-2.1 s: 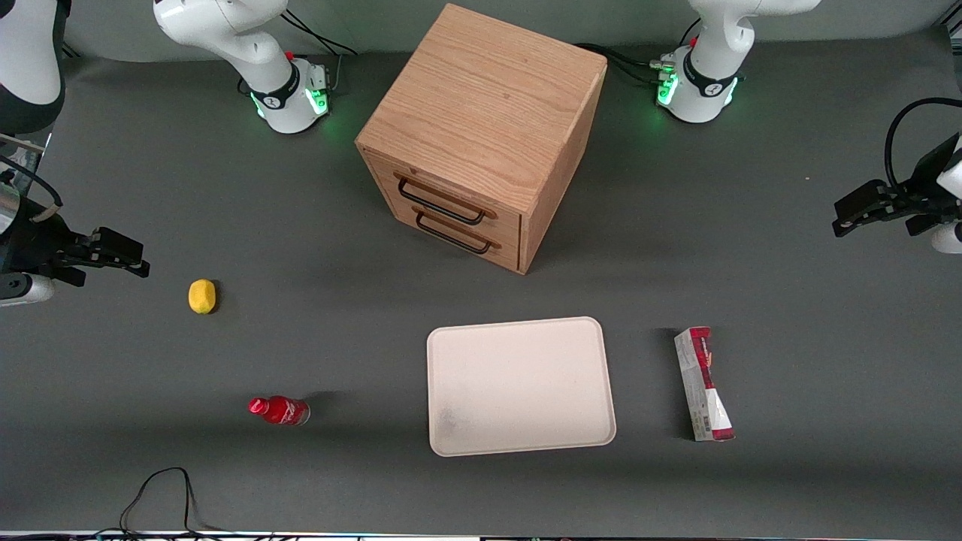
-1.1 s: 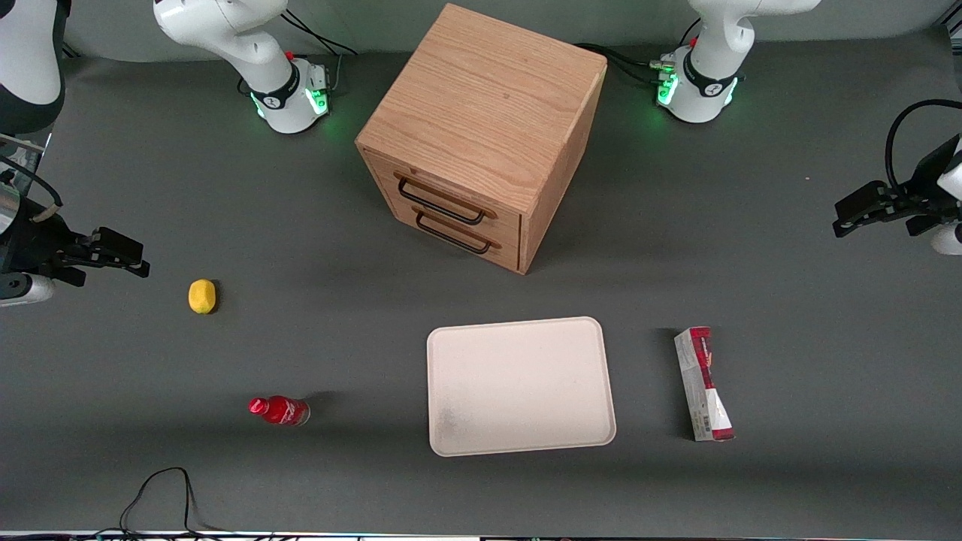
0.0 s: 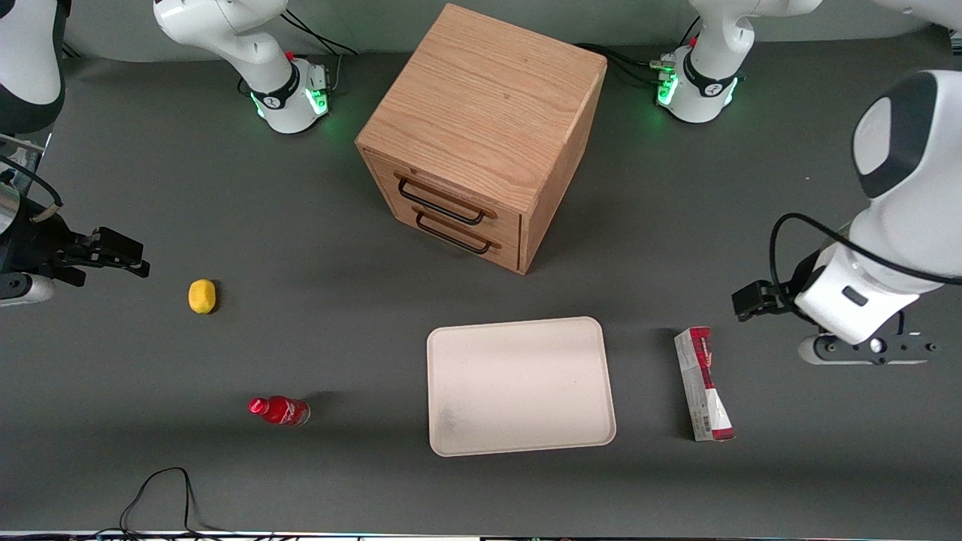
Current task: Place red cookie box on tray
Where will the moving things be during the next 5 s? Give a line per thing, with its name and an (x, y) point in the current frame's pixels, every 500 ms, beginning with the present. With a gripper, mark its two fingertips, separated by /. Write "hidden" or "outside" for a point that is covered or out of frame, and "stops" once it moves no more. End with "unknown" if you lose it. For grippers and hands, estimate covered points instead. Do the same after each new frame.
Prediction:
red and white cookie box: (703, 383) (703, 383) (703, 383) (703, 383) (703, 383) (702, 384) (704, 382) (741, 360) (746, 336) (690, 330) (634, 323)
gripper: (741, 316)/(804, 314) (746, 339)/(810, 335) (744, 353)/(804, 348) (712, 383)/(763, 378) (689, 392)/(734, 388) (689, 392)/(716, 389) (702, 389)/(704, 389) (738, 374)/(740, 374) (790, 324)/(792, 324) (714, 324)/(716, 324) (628, 329)/(630, 328)

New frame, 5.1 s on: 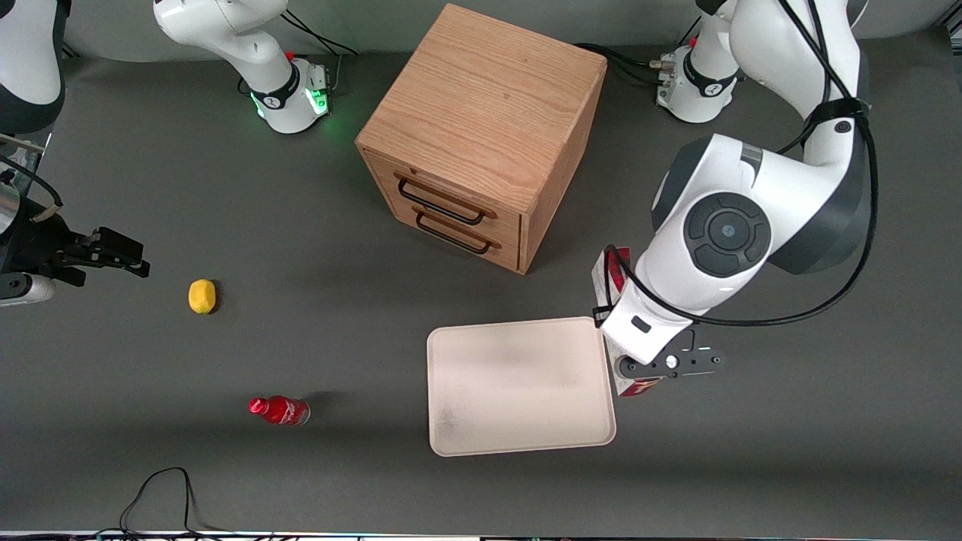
red and white cookie box: (625, 322) (606, 351) (595, 370) (593, 375) stops
gripper: (624, 328)/(626, 328) (606, 355)/(608, 355) (591, 379)/(592, 379) (590, 380)/(593, 379) (579, 381)/(614, 377) (597, 351)/(650, 344) (644, 319)/(705, 307) (753, 329)/(816, 322) (857, 294)/(927, 289) (863, 251)/(934, 246) (842, 243)/(912, 240)

